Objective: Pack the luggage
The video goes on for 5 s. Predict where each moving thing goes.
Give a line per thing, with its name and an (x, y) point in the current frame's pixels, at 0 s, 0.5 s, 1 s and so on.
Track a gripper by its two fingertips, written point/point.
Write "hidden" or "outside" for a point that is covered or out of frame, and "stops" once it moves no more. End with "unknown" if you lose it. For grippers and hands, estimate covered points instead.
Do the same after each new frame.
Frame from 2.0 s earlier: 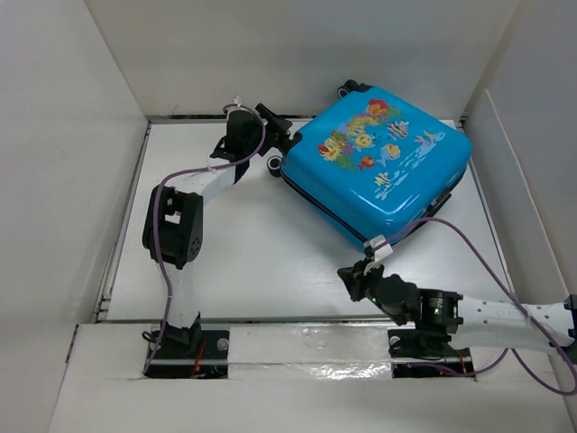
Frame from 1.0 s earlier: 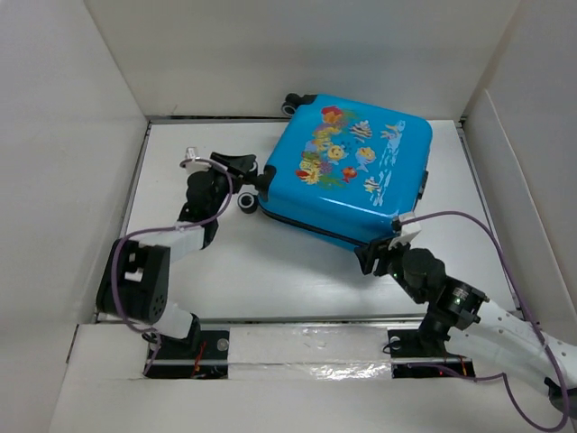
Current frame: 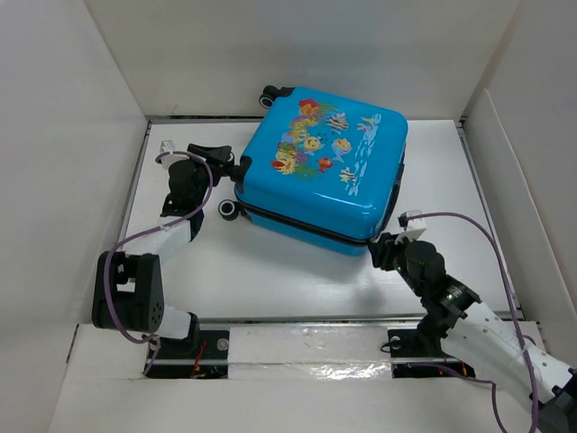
blue suitcase with fish print: (320, 170) (318, 168) (317, 166) (316, 163) (316, 163) (319, 165) (324, 163) stops
robot's left gripper: (222, 159)/(227, 149) (222, 163)/(226, 153) (220, 159)/(225, 148) (219, 156)/(224, 145) (207, 160)/(220, 140) (228, 192)/(228, 192) (289, 222)/(289, 222) (295, 225)/(295, 225) (250, 197)/(262, 190) (223, 137)/(235, 122) (221, 138)/(234, 124)
robot's right gripper: (370, 242)/(383, 240) (365, 240)/(369, 238) (364, 238)/(366, 237) (358, 237)/(362, 235) (362, 234)/(362, 234) (364, 240)/(364, 240) (353, 247)/(353, 247) (327, 246)/(327, 246) (317, 243)/(317, 243) (314, 246)/(314, 246) (314, 247)/(314, 247)

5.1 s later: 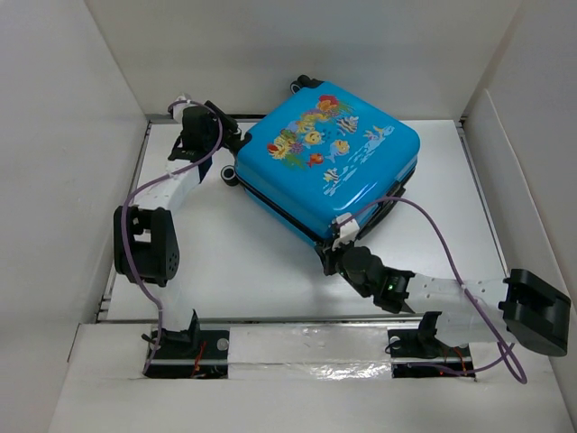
blue suitcase with fish print: (325, 161) (325, 161) (328, 166) (342, 177) (356, 191) (354, 203) (352, 209) (340, 199) (309, 176) (301, 169) (302, 169)
robot's left gripper: (221, 135)/(233, 122) (226, 132)/(236, 120) (233, 127)/(234, 125) (237, 155)/(238, 154) (243, 193)/(245, 192) (243, 202)/(244, 201) (251, 202)/(252, 201) (257, 214)/(259, 214) (285, 226)/(286, 226) (304, 237)/(304, 237) (308, 237)/(308, 237)
robot's right gripper: (314, 247)/(314, 247) (315, 248)/(315, 248) (320, 250)/(320, 250) (327, 257)/(327, 257) (266, 261)/(266, 261) (263, 285)/(273, 259) (417, 195)/(449, 201) (389, 163)/(415, 164) (317, 113)/(339, 106) (312, 144)/(312, 144) (355, 248)/(355, 248)

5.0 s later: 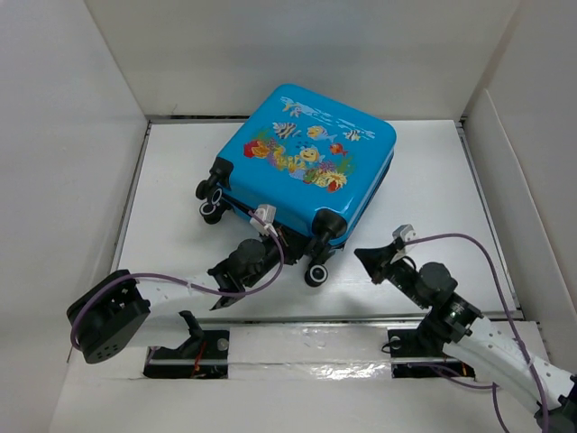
blue suitcase with fish print: (302, 169) (302, 169) (302, 169) (304, 168) (308, 169) (305, 168) (304, 170) (304, 170) (305, 171) (333, 167) (361, 165)
robot's left gripper: (308, 237)/(308, 237) (310, 237)/(310, 237) (310, 237)/(310, 237) (316, 235)/(316, 235) (328, 233)/(332, 235) (255, 199)/(282, 198) (187, 183)/(217, 179) (196, 182)/(222, 183) (215, 181)/(220, 182) (234, 185)/(244, 186) (283, 184)/(291, 184)
robot's right gripper: (355, 248)/(355, 248) (341, 254)/(347, 250) (339, 245)/(343, 242) (337, 251)/(337, 251) (335, 254)/(335, 254) (314, 256)/(314, 256) (310, 259)/(310, 259) (311, 261)/(311, 261) (313, 260)/(313, 260) (333, 258)/(333, 258) (345, 240)/(345, 240)

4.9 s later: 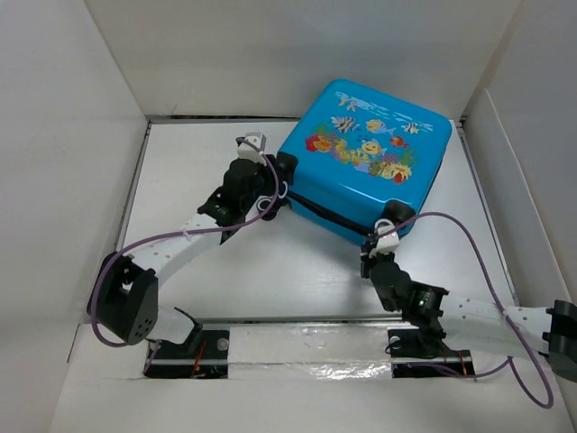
blue suitcase with fish print: (362, 161) (359, 176) (358, 185) (367, 186) (375, 189) (376, 190) (376, 190) (376, 190) (376, 190) (375, 189) (374, 186)
robot's left gripper: (275, 175)/(284, 175) (287, 210)/(293, 210) (267, 216)/(272, 216) (299, 220)/(303, 220) (302, 233)/(304, 233) (304, 238)/(306, 238) (305, 239)/(307, 239) (283, 240)/(288, 241) (302, 271)/(307, 273) (301, 256)/(309, 257) (302, 251)/(308, 251)
robot's right gripper: (359, 246)/(359, 246) (294, 239)/(294, 239) (269, 245)/(269, 245) (299, 248)/(299, 248) (296, 274)/(309, 254) (303, 261)/(322, 242) (300, 249)/(315, 238) (302, 248)/(317, 237) (301, 247)/(316, 237) (297, 248)/(312, 237) (297, 245)/(311, 234)

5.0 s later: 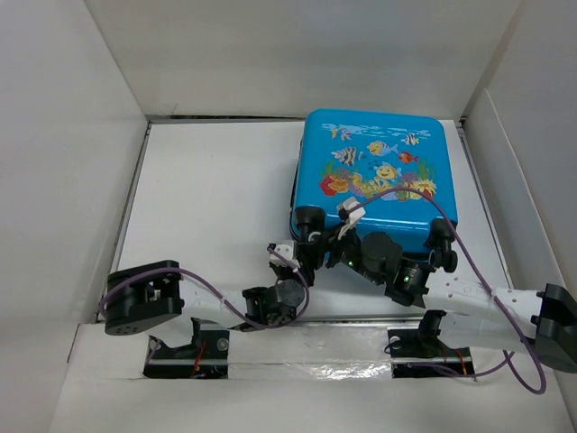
robot's left gripper: (302, 251)/(308, 251) (298, 246)/(305, 246) (300, 245)/(300, 245) (290, 247)/(290, 247) (312, 257)/(320, 260) (316, 255)/(320, 256) (312, 253)/(316, 254) (314, 251)/(314, 251) (287, 242)/(287, 242) (306, 256)/(311, 258) (316, 260)/(324, 263)
robot's right gripper: (297, 245)/(311, 234) (296, 243)/(310, 232) (298, 245)/(312, 234) (306, 252)/(319, 240) (304, 252)/(318, 240) (303, 252)/(317, 239) (303, 251)/(317, 239) (303, 250)/(317, 238) (310, 256)/(323, 243) stops

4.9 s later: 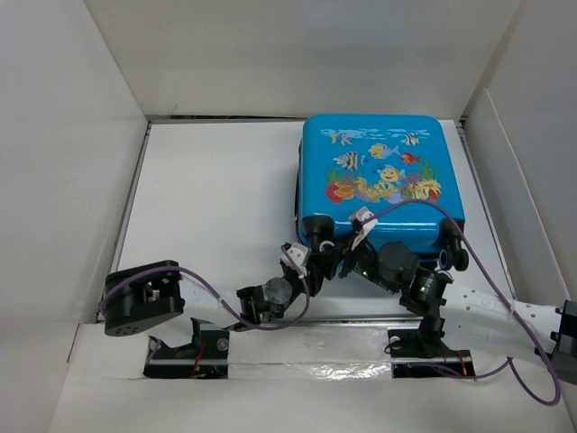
blue suitcase with fish print: (380, 191) (378, 189) (378, 190) (379, 192) (379, 196) (380, 197) (380, 197) (381, 196) (383, 196) (375, 196) (349, 190)
robot's left gripper: (317, 260)/(324, 263) (311, 254)/(318, 255) (308, 250)/(308, 250) (287, 243)/(287, 243) (263, 206)/(263, 206) (281, 239)/(286, 241) (287, 251)/(295, 256) (295, 242)/(299, 245) (298, 230)/(298, 230) (264, 205)/(279, 205) (200, 202)/(217, 191)
robot's right gripper: (307, 255)/(320, 243) (305, 252)/(318, 240) (304, 251)/(317, 239) (308, 258)/(320, 245) (314, 267)/(325, 253) (314, 267)/(326, 252) (313, 266)/(325, 252) (314, 265)/(326, 251) (314, 263)/(327, 249) (303, 267)/(315, 251) (245, 249)/(264, 224)

